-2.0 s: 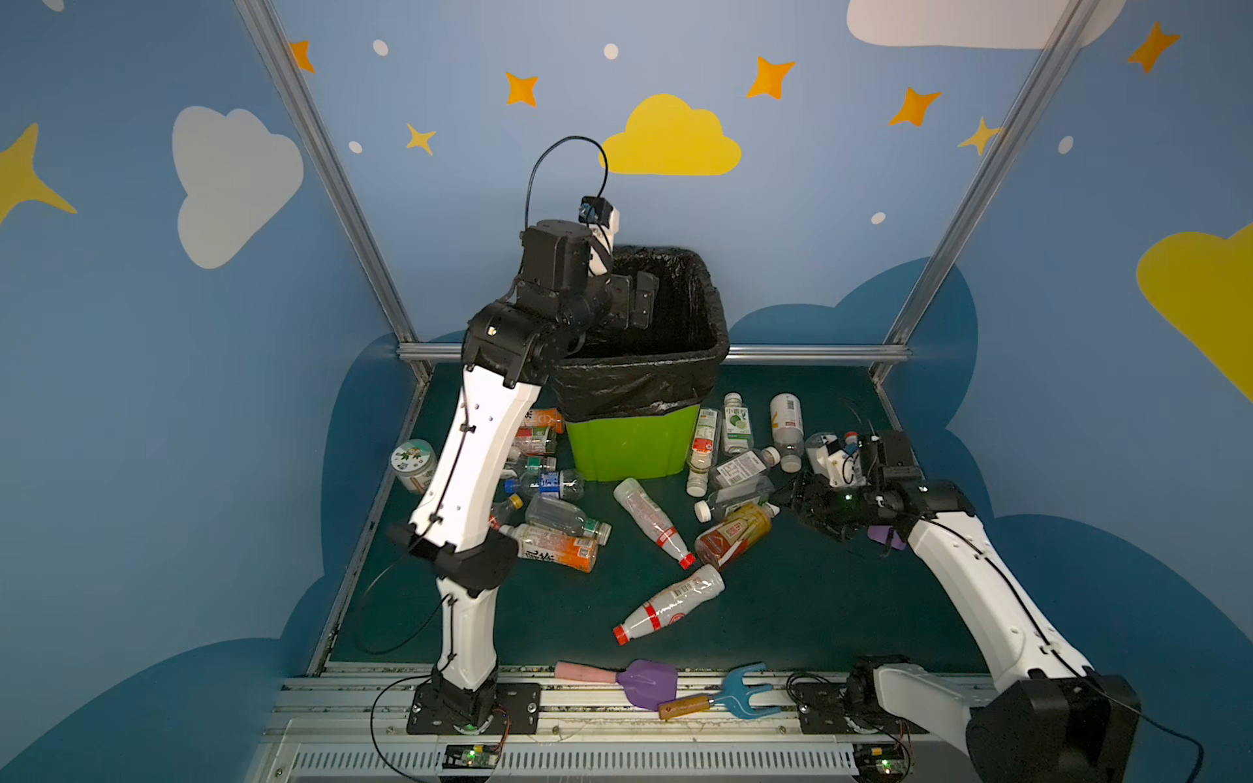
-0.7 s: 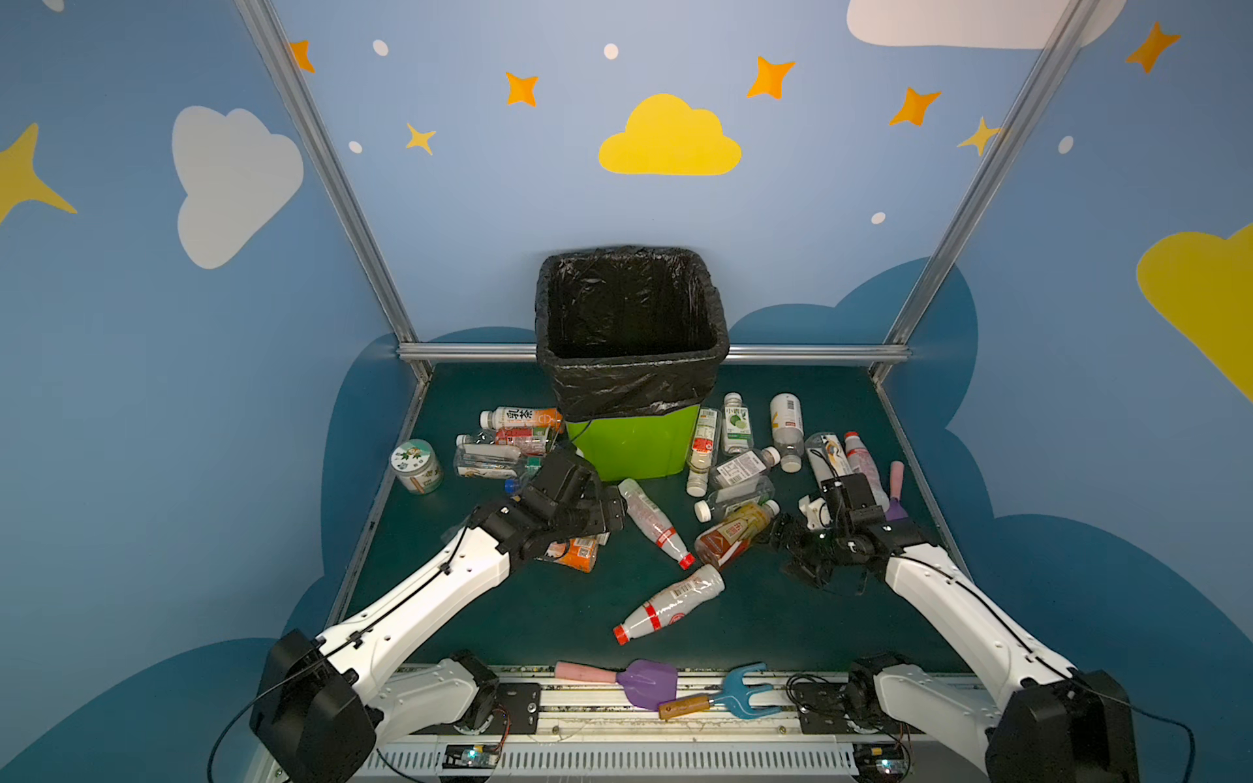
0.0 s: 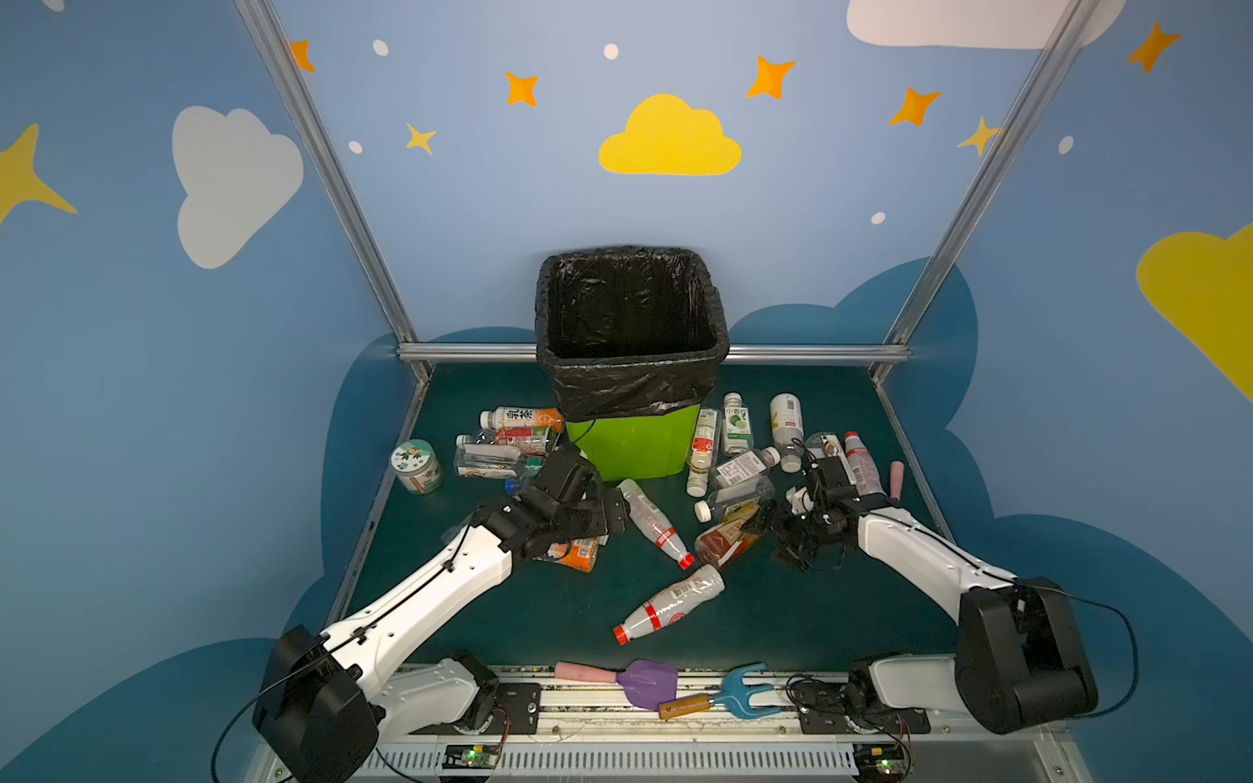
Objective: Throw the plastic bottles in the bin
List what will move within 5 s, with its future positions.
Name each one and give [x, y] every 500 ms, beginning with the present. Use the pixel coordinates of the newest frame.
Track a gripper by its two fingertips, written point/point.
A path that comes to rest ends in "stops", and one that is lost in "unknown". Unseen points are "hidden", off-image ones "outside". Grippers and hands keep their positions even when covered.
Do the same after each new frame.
amber tea bottle with red label: [734, 534] [728, 534] [722, 530] [716, 526] [727, 520] [757, 509] [787, 497] [718, 437] [599, 354] [582, 358] [582, 360]
clear square bottle with white cap: [736, 499] [736, 499] [730, 490] [724, 478] stops
robot's left gripper: [580, 514]/[628, 510] [569, 511]/[617, 507] [554, 511]/[602, 505] [551, 513]/[600, 507] [552, 515]/[600, 509] [550, 516]/[598, 511] [546, 519]/[595, 513] [543, 499]/[593, 494] [542, 506]/[592, 502] [567, 531]/[615, 539] [607, 562]/[642, 581]
robot's right gripper: [743, 529]/[769, 553] [727, 514]/[753, 538] [718, 513]/[745, 536] [719, 511]/[735, 527] [713, 506]/[736, 528] [715, 504]/[733, 521] [765, 491]/[781, 508] [857, 324]/[875, 338] [711, 254]/[747, 267] [850, 358]/[881, 377] [810, 510]/[839, 532]

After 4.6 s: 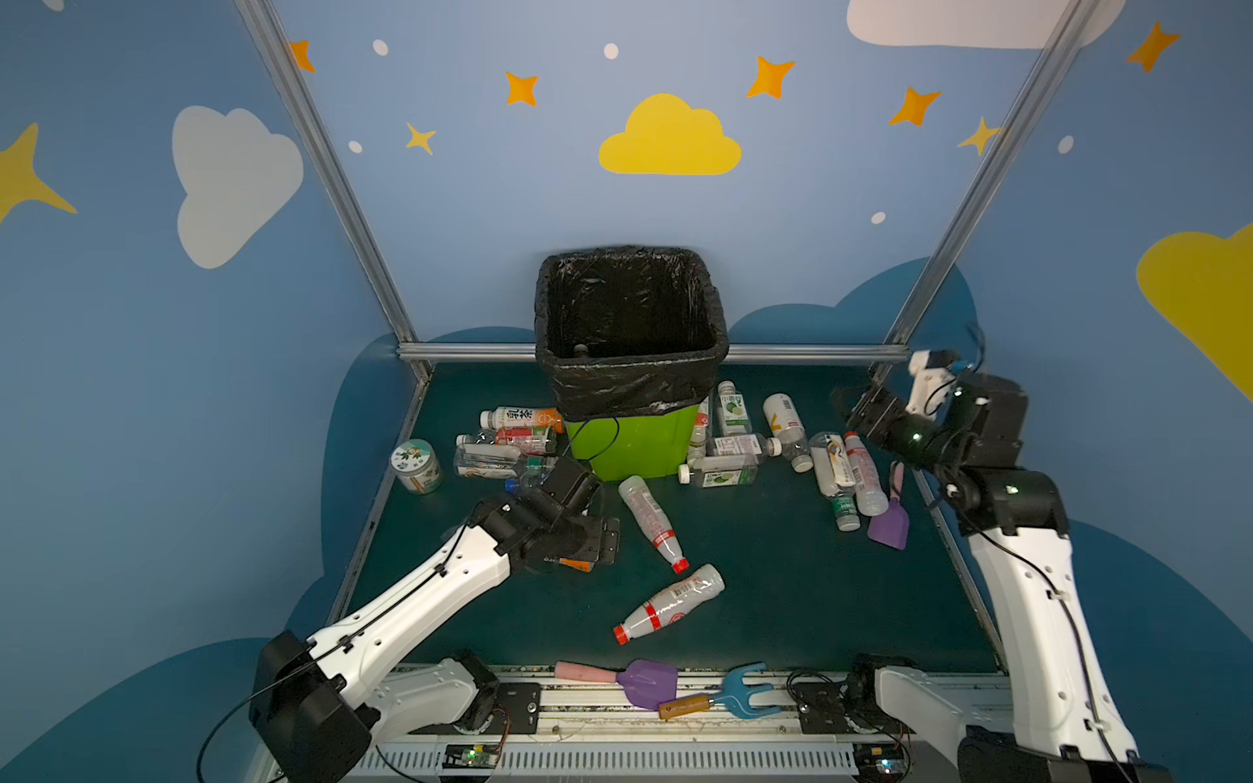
white bottle with red cap: [671, 603] [671, 603] [671, 603] [671, 603] [672, 605] [673, 607] [675, 601] [675, 482] [660, 434] [645, 387] [636, 358]
robot's left gripper: [571, 535]/[618, 544] [612, 566]/[646, 586] [653, 587]/[679, 611] [653, 590]/[677, 615] [666, 588]/[689, 614] [673, 590]/[691, 610] [679, 586]/[690, 599] [674, 463]/[692, 478] [627, 211]/[667, 230] [584, 287]/[645, 299] [483, 493]/[541, 477]
robot's right gripper: [835, 393]/[864, 412] [809, 511]/[837, 533] [791, 517]/[816, 538] [789, 516]/[815, 536] [791, 518]/[816, 537] [794, 517]/[820, 537] [797, 515]/[823, 536] [797, 510]/[822, 531] [795, 477]/[818, 499] [788, 455]/[812, 475] [716, 512]/[744, 505]

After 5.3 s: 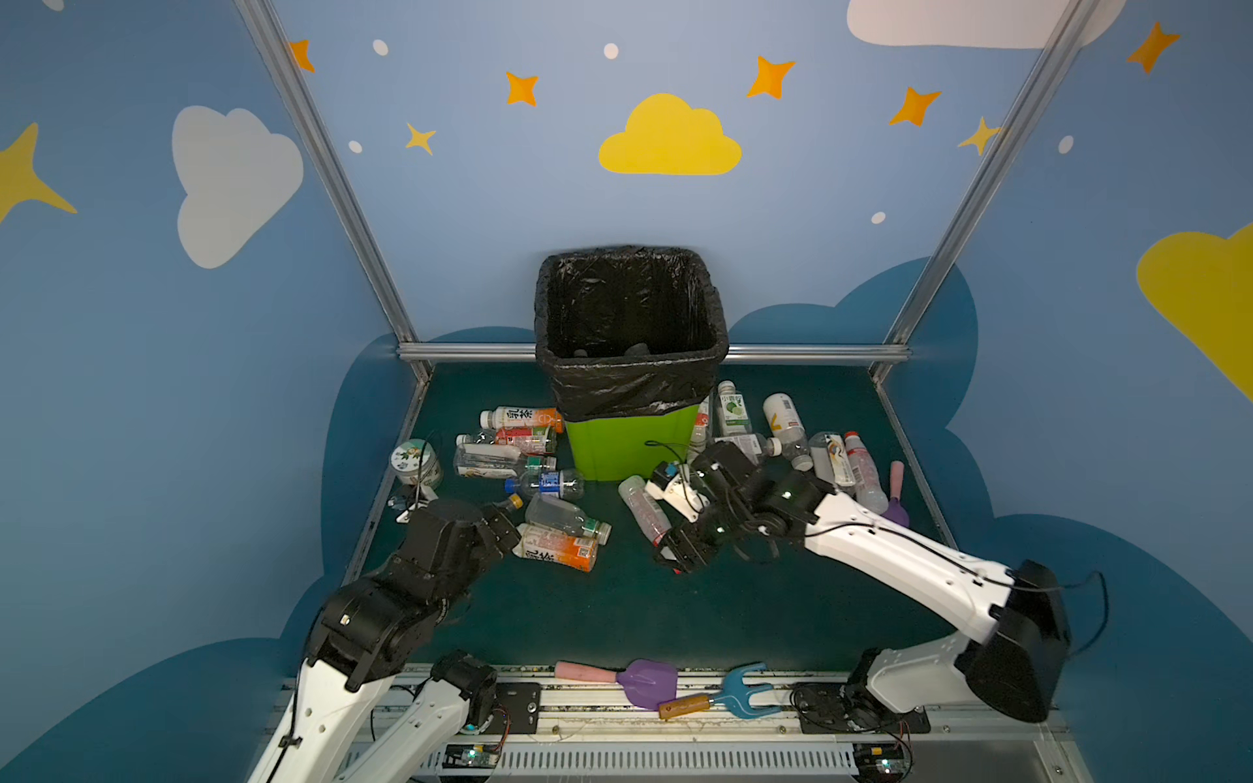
bottle with orange and white label: [550, 546] [550, 546] [549, 546] [548, 546] [551, 539] [555, 532] [558, 525] [634, 262] hidden hidden hidden
robot's left gripper: [459, 550]/[510, 517] [464, 566]/[509, 528] [460, 569]/[505, 531] [445, 575]/[491, 536] [442, 576]/[489, 537] [437, 581]/[484, 541] [421, 568]/[472, 528] [434, 517]/[492, 487] [438, 505]/[500, 480] [501, 518]/[554, 501] [490, 543]/[543, 526]
robot's right gripper: [653, 558]/[673, 533] [593, 562]/[610, 532] [574, 553]/[591, 523] [568, 561]/[584, 531] [573, 571]/[588, 543] [573, 569]/[584, 549] [598, 556]/[608, 529] [652, 339]/[680, 316] [686, 328]/[732, 311] [842, 360]/[890, 368] [811, 449]/[842, 463]

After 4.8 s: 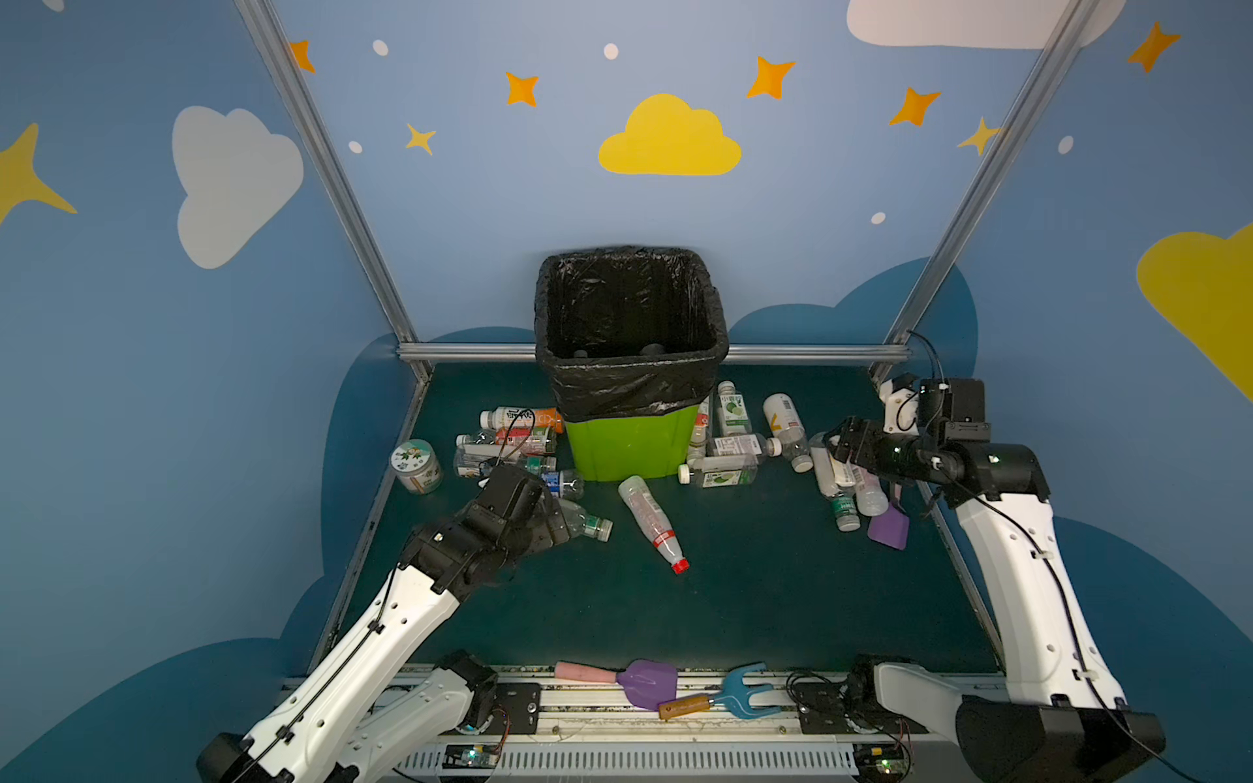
cola bottle with yellow cap: [484, 529] [484, 529] [484, 529] [484, 529] [484, 532] [489, 530] [487, 514] [480, 448] [487, 336] [599, 258] hidden
robot's left gripper: [507, 535]/[560, 520] [467, 540]/[520, 521] [468, 517]/[518, 516] [460, 516]/[508, 523] [467, 522]/[513, 529] [482, 526]/[512, 529] [483, 520]/[506, 520] [446, 464]/[472, 457] [456, 341]/[483, 341] [572, 257]/[625, 256] [498, 395]/[558, 394]
robot's right gripper: [825, 438]/[863, 453] [800, 451]/[827, 465] [801, 457]/[828, 469] [801, 457]/[829, 469] [804, 460]/[832, 472] [806, 461]/[834, 473] [808, 461]/[836, 473] [808, 461]/[836, 473] [804, 456]/[831, 470] [800, 442]/[826, 456] [792, 459]/[820, 472]

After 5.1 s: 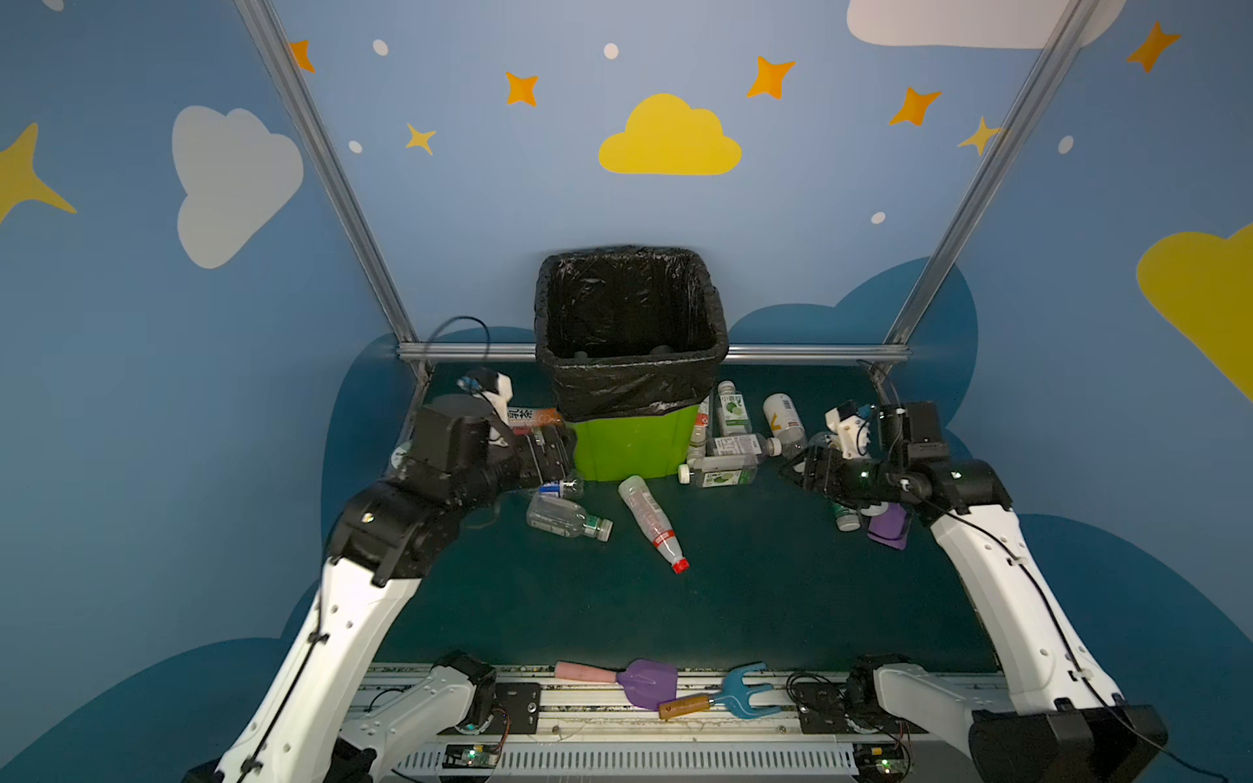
white bottle with red cap: [652, 523] [652, 523] [652, 523] [653, 523] [655, 523] [678, 502] [746, 438] [746, 215] [588, 348] [582, 362] [582, 362]
robot's left gripper: [519, 444]/[574, 440] [529, 521]/[579, 503] [528, 489]/[580, 477] [502, 479]/[557, 468] [489, 483]/[544, 469] [483, 484]/[538, 468] [493, 462]/[547, 449] [490, 444]/[544, 431] [474, 443]/[531, 429] [520, 494]/[568, 482] [527, 535]/[572, 516]
robot's right gripper: [779, 471]/[808, 482] [700, 539]/[730, 531] [654, 532]/[686, 517] [637, 519]/[669, 504] [638, 522]/[665, 508] [648, 519]/[667, 510] [731, 429]/[754, 425] [718, 211]/[761, 205] [722, 276]/[771, 272] [845, 401]/[887, 418] [817, 450]/[851, 467]

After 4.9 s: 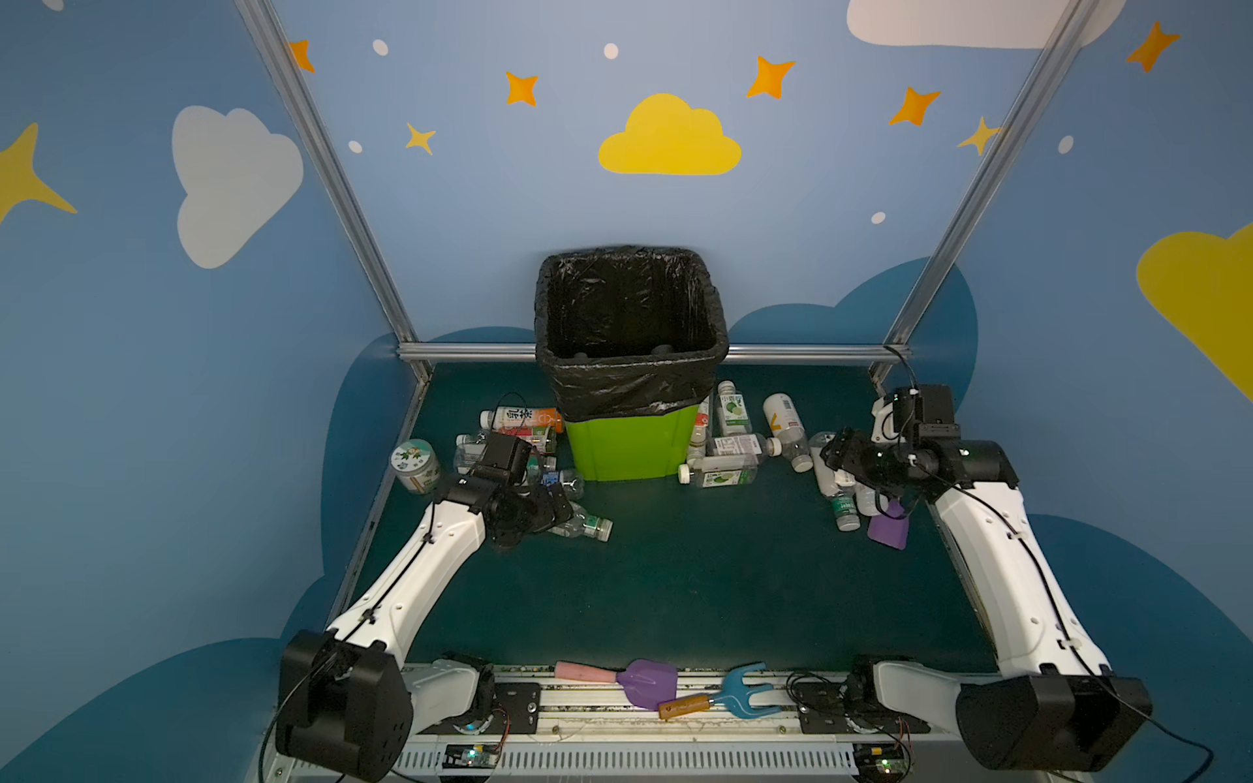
clear bottle with green neck band: [566, 519] [566, 519] [568, 519] [564, 521] [554, 523] [531, 485] [490, 403] [448, 321] [532, 260] [633, 331] [646, 341]
bottle with orange and white label: [525, 419] [525, 419] [525, 419] [523, 402] [520, 375] [519, 368] [519, 372] stops
bottle with red and green label: [511, 440] [511, 440] [511, 440] [508, 426] [504, 405] stops
robot's left gripper: [526, 531]/[571, 514] [540, 535]/[580, 511] [543, 532]/[581, 506] [553, 524]/[576, 509] [543, 527]/[569, 512] [526, 520]/[546, 509] [482, 479]/[504, 464] [430, 374]/[454, 361] [555, 235]/[604, 221] [476, 312]/[535, 298] [538, 491]/[586, 481]
robot's right gripper: [824, 452]/[859, 470] [784, 439]/[815, 454] [778, 421]/[808, 434] [776, 418]/[805, 430] [773, 421]/[801, 433] [774, 422]/[802, 434] [773, 418]/[800, 431] [772, 413]/[798, 427] [772, 408]/[798, 423] [777, 411]/[805, 426] [786, 427]/[818, 442]

